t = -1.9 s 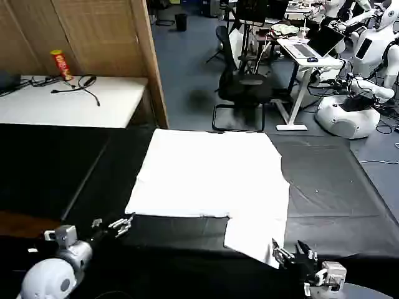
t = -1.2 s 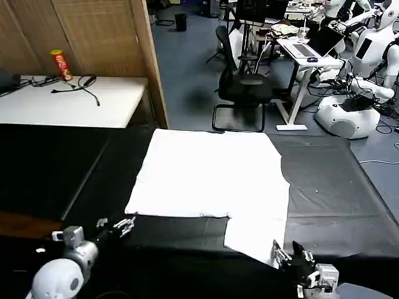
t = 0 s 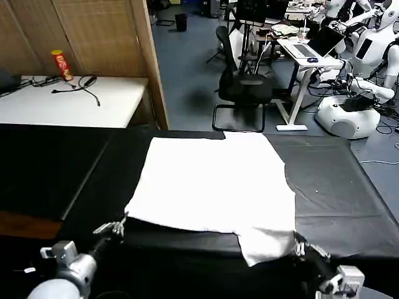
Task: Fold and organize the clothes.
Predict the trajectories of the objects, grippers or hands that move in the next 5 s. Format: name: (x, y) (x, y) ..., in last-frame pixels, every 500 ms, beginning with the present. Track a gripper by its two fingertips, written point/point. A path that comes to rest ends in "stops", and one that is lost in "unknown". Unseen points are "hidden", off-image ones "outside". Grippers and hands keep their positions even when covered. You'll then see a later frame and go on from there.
white T-shirt with logo: (219, 189) (215, 174) (215, 170) (215, 168) (215, 168) (215, 168) (215, 168) (215, 168) (216, 178) (214, 191) (213, 196)
left gripper: (128, 212)/(126, 213) (130, 189)/(128, 188) (133, 179)/(131, 178) (137, 172)/(135, 171) (141, 172)/(136, 172) (145, 184)/(130, 183) (148, 196)/(127, 194) (140, 194)/(138, 194) (133, 207)/(131, 207) (128, 227)/(113, 226) (131, 201)/(110, 199)
right gripper: (293, 232)/(295, 232) (286, 191)/(289, 189) (280, 181)/(282, 180) (275, 171)/(278, 170) (273, 167)/(278, 165) (273, 181)/(288, 177) (276, 195)/(295, 191) (280, 199)/(287, 199) (291, 211)/(295, 210) (288, 230)/(304, 226) (281, 204)/(303, 200)

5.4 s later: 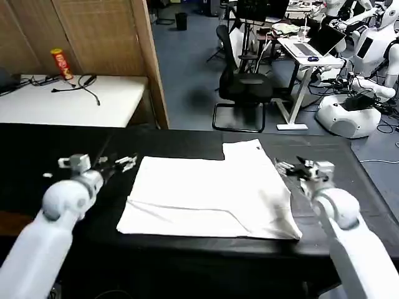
white T-shirt with logo: (213, 196) (213, 196) (213, 196) (211, 196) (209, 195) (206, 204) (204, 209) (204, 209) (204, 209) (206, 206) (208, 203)
left gripper: (138, 154)/(116, 154) (153, 157)/(135, 154) (154, 159)/(140, 156) (150, 158)/(148, 156) (141, 159)/(140, 157) (129, 177)/(127, 176) (124, 198)/(122, 196) (128, 193)/(110, 189) (137, 189)/(116, 188) (139, 184)/(125, 183) (140, 178)/(134, 177)
right gripper: (274, 159)/(297, 156) (256, 154)/(269, 151) (249, 158)/(257, 148) (256, 156)/(259, 154) (271, 157)/(273, 155) (275, 179)/(278, 177) (274, 198)/(276, 196) (275, 186)/(293, 182) (267, 184)/(288, 182) (269, 182)/(285, 180) (274, 180)/(283, 178)

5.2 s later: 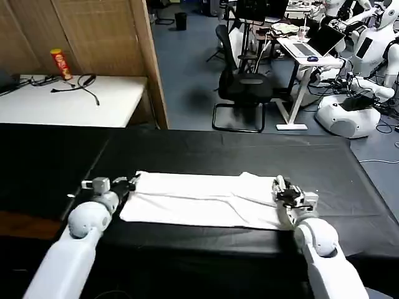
white T-shirt with logo: (209, 201) (209, 201) (209, 201) (194, 199) (162, 194) (153, 192) (169, 194) (176, 194) (179, 194) (182, 194) (187, 194)
left gripper: (140, 175)/(138, 175) (145, 188)/(125, 187) (142, 190)/(131, 191) (123, 190)/(121, 190) (95, 185)/(93, 184) (117, 181)/(114, 180) (183, 182)/(178, 182) (202, 181)/(194, 181) (198, 174)/(181, 174) (180, 173)/(159, 173) (164, 178)/(145, 179)
right gripper: (276, 179)/(282, 177) (270, 178)/(292, 177) (265, 175)/(287, 174) (264, 174)/(286, 173) (263, 174)/(286, 174) (264, 176)/(287, 176) (270, 179)/(293, 179) (265, 181)/(289, 181) (247, 184)/(268, 181) (232, 184)/(254, 178) (228, 181)/(249, 174)

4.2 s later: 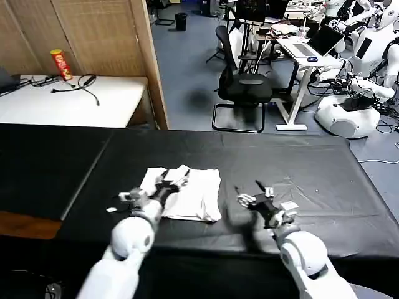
white T-shirt with logo: (179, 194) (184, 194) (189, 194) (190, 194) (189, 193) (160, 188) (90, 176) (105, 179) (136, 190) (152, 192) (165, 191)
left gripper: (190, 169)/(168, 169) (174, 175)/(154, 175) (158, 180)/(139, 181) (160, 182)/(141, 187) (160, 185)/(148, 189) (130, 177)/(127, 178) (69, 154)/(66, 153) (125, 166)/(121, 166) (174, 175)/(156, 173) (177, 171)/(149, 169) (166, 173)/(136, 172)
right gripper: (235, 186)/(256, 181) (231, 183)/(252, 177) (226, 179)/(247, 173) (227, 175)/(249, 169) (230, 173)/(251, 168) (234, 172)/(257, 169) (243, 173)/(266, 171) (240, 178)/(263, 177) (221, 188)/(243, 185) (209, 192)/(227, 190) (208, 190)/(221, 191)

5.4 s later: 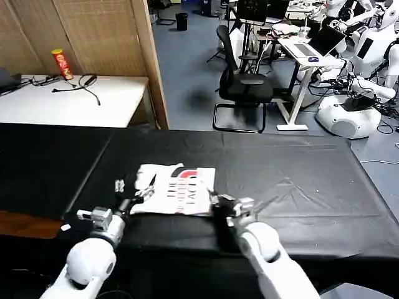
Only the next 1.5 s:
white T-shirt with logo: (175, 190) (197, 190) stops
left gripper: (156, 174)/(125, 174) (158, 176)/(132, 173) (152, 191)/(119, 193) (138, 219)/(106, 219)
right gripper: (208, 189)/(216, 192) (231, 191)/(251, 187) (246, 198)/(271, 192) (265, 235)/(294, 233)

